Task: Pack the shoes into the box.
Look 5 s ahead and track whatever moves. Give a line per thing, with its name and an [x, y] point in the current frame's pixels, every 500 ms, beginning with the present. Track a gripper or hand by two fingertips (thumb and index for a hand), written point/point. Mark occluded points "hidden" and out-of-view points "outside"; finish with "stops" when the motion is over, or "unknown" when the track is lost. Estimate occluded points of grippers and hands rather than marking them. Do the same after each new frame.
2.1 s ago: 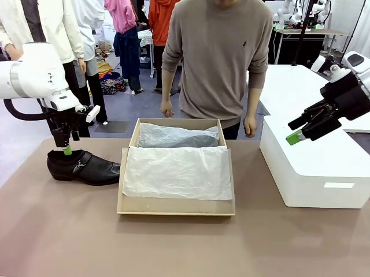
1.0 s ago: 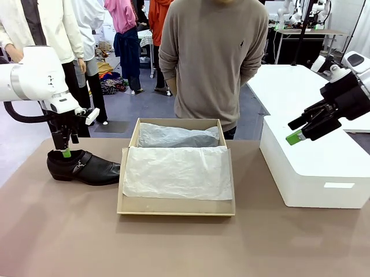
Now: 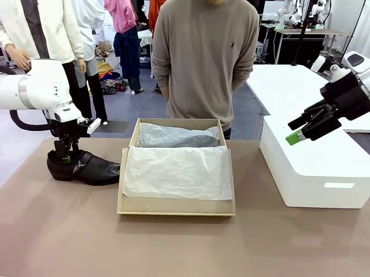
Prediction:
black leather shoe: [83, 168] [82, 170] [82, 169] [82, 165] [71, 145] [66, 125] [64, 116] [66, 119] [68, 114] [76, 106] [82, 101]
robot's left gripper: [68, 164]/[77, 152] [69, 165]/[76, 158] [71, 163]/[72, 161] [69, 159]/[70, 159] [54, 144]/[54, 143] [46, 126]/[46, 126] [45, 117]/[45, 117] [47, 121]/[46, 121] [50, 115]/[49, 115] [64, 105]/[63, 104] [76, 97]/[74, 97]

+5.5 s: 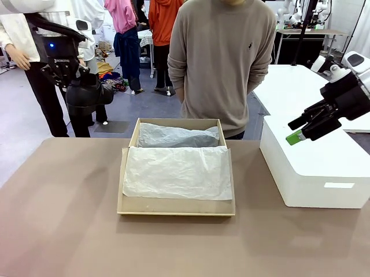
black leather shoe: [88, 96] [93, 88] [107, 92] [129, 93] [142, 94] [144, 95] [153, 99] [162, 111] [171, 122] [169, 118] [169, 118]
robot's left gripper: [75, 99]/[74, 99] [84, 93]/[82, 93] [100, 95]/[98, 95] [133, 96]/[131, 96] [144, 100]/[142, 101] [143, 100]/[141, 101] [157, 104]/[156, 104] [174, 117]/[173, 118] [185, 128]/[185, 129] [183, 125]/[183, 126] [183, 125]/[183, 126]

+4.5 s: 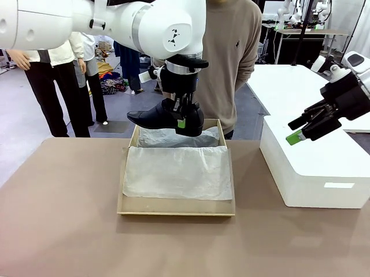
black leather shoe: [169, 118] [169, 118] [175, 123] [175, 124] [176, 126] [176, 130] [178, 133] [180, 136] [181, 138] [181, 141] [181, 144]
robot's left gripper: [183, 125]/[183, 126] [183, 125]/[183, 126] [189, 129]/[189, 130] [196, 131]/[196, 132] [195, 132]/[194, 133] [194, 135]/[194, 136] [196, 137]/[196, 138] [198, 140]/[198, 141] [200, 141]/[200, 142] stops

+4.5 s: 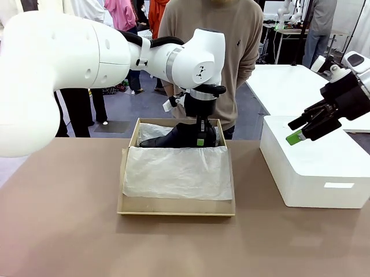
black leather shoe: [181, 141] [181, 144] [180, 147] stops
white tissue paper sheet: [177, 173] [177, 171] [177, 169] [177, 167] [177, 167] [177, 167] [177, 167] [177, 167] [177, 166] [177, 164] [175, 158]
hand on the left: outside outside outside outside [170, 120]/[165, 126] [180, 117]/[176, 123] [190, 110]/[186, 117] [184, 118]/[181, 125] [160, 142]/[159, 150] stops
hand on the right: outside outside outside outside [241, 136]/[247, 140] [233, 130]/[239, 134] [219, 113]/[220, 118] [205, 115]/[205, 121] [195, 141]/[198, 148] [197, 144]/[200, 150] [199, 145]/[203, 153]
robot's left gripper: [201, 141]/[201, 143] [199, 142]/[199, 144] [198, 132]/[198, 139] [189, 107]/[186, 119] [190, 109]/[187, 121] [191, 109]/[187, 121] [189, 103]/[182, 115] [177, 92]/[156, 99] [150, 93]/[121, 96] [146, 95]/[117, 97] [147, 95]/[118, 97]

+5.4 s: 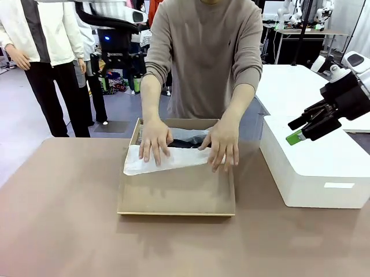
white tissue paper sheet: [175, 157] [178, 133] stops
hand on the left: [172, 141]/[169, 156] [172, 119]/[173, 127] [172, 122]/[172, 128] [164, 125]/[157, 128] [179, 96]/[172, 102] [180, 118]/[175, 122] outside outside outside outside outside
hand on the right: [199, 149]/[209, 163] [204, 117]/[204, 124] [203, 120]/[201, 126] [192, 116]/[196, 130] [220, 96]/[220, 108] [249, 118]/[251, 123] outside outside outside outside outside
robot's left gripper: [139, 91]/[111, 90] [101, 87]/[87, 82] [76, 96]/[80, 88] [73, 100]/[79, 92] [74, 100]/[80, 92] [77, 105]/[86, 94] [82, 106]/[87, 99] [80, 110]/[81, 109] [77, 124]/[77, 124] [87, 135]/[87, 135] [88, 136]/[88, 136]

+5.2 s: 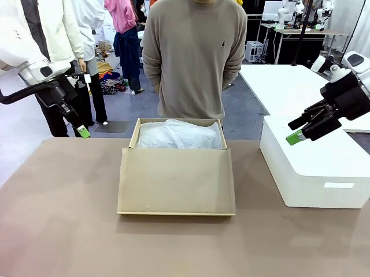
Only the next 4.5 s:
robot's left gripper: [88, 136]/[88, 136] [88, 137]/[88, 137] [91, 150]/[91, 150] [99, 163]/[99, 162] [101, 165]/[101, 165] [101, 165]/[101, 165] [111, 171]/[111, 171] [118, 174]/[118, 174] [122, 174]/[122, 174] [126, 176]/[126, 176]

